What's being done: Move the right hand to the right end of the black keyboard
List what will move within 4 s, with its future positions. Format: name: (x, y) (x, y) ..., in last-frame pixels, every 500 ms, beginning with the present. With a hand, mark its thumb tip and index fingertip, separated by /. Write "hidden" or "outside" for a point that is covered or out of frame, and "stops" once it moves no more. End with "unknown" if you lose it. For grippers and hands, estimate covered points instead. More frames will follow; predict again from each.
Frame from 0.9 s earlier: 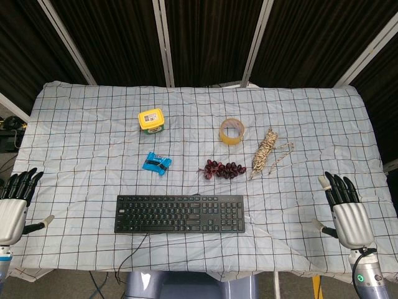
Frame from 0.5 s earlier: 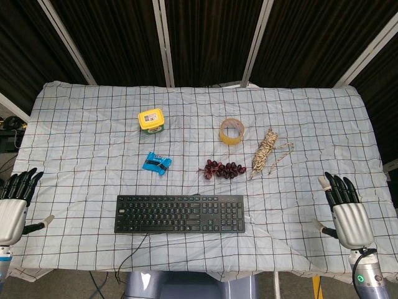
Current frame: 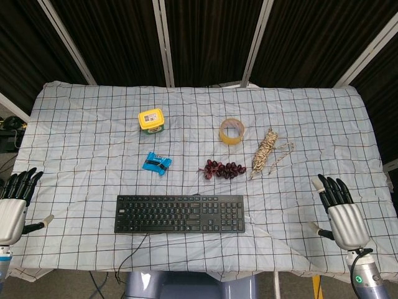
right robot hand: (310, 223)/(313, 178) (296, 222)/(294, 184) (279, 232)/(268, 202) (264, 239)/(249, 213) (257, 239)/(243, 213) (254, 239)/(239, 214) (253, 238)/(239, 216) (254, 232)/(243, 209) (254, 229)/(245, 205)

